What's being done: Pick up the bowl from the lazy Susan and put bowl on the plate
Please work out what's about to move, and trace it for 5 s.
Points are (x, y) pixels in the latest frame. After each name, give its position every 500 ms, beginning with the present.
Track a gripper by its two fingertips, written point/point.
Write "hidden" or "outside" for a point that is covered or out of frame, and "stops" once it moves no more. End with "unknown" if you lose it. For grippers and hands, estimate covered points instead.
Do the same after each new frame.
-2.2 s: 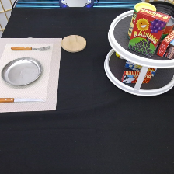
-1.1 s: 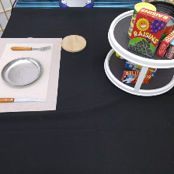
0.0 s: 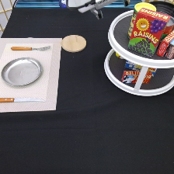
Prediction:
black bowl: (163, 12) (163, 12) (163, 12) (163, 12) (159, 12) (154, 12) (144, 13) (143, 14) (143, 14) (140, 15) (134, 18)
red raisins box: (148, 33) (148, 33) (148, 33) (148, 33) (153, 33) (159, 35) (169, 35) (170, 35) (170, 35) (172, 35) (172, 38)
green parmesan canister: (141, 22) (141, 22) (141, 22) (141, 22) (142, 23) (144, 25) (149, 28) (150, 28) (150, 28) (152, 29) (158, 30)
gripper: (102, 17)/(124, 6) (102, 26)/(122, 14) (101, 31)/(121, 20) (99, 34)/(117, 25) (101, 37)/(119, 27) (102, 45)/(120, 36) (103, 48)/(122, 39) (100, 35)/(119, 25) (102, 33)/(120, 24) (101, 37)/(119, 30) (101, 43)/(120, 37)

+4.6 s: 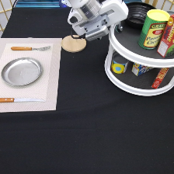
black bowl: (139, 15) (133, 18) (133, 18) (133, 18) (133, 18) (133, 18) (133, 18) (133, 18) (132, 9) (128, 2) (107, 7)
red raisins box: (172, 35) (172, 39) stops
green parmesan canister: (154, 29) (159, 30) stops
gripper: (101, 38)/(118, 31) (101, 44)/(120, 38) (101, 41)/(121, 34) (99, 21)/(122, 10) (101, 15)/(123, 5) (105, 18)/(126, 9) (102, 20)/(123, 13) (107, 20)/(117, 17) (119, 9)/(120, 9) outside (86, 5)/(87, 5)

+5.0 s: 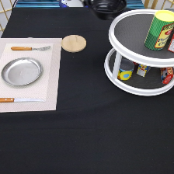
black bowl: (107, 7) (89, 14) (72, 21) (60, 28) (44, 32) (27, 37) (17, 47) (16, 57) (22, 63) (21, 65) (18, 65)
gripper: (86, 5)/(87, 5) (66, 12)/(67, 12) (56, 17)/(57, 17) (51, 21)/(52, 21) (41, 23)/(41, 23) (29, 27)/(29, 27) (23, 37)/(23, 38) (24, 46)/(23, 47) (30, 52)/(30, 53) (28, 55)/(28, 56) (25, 55)/(25, 55)

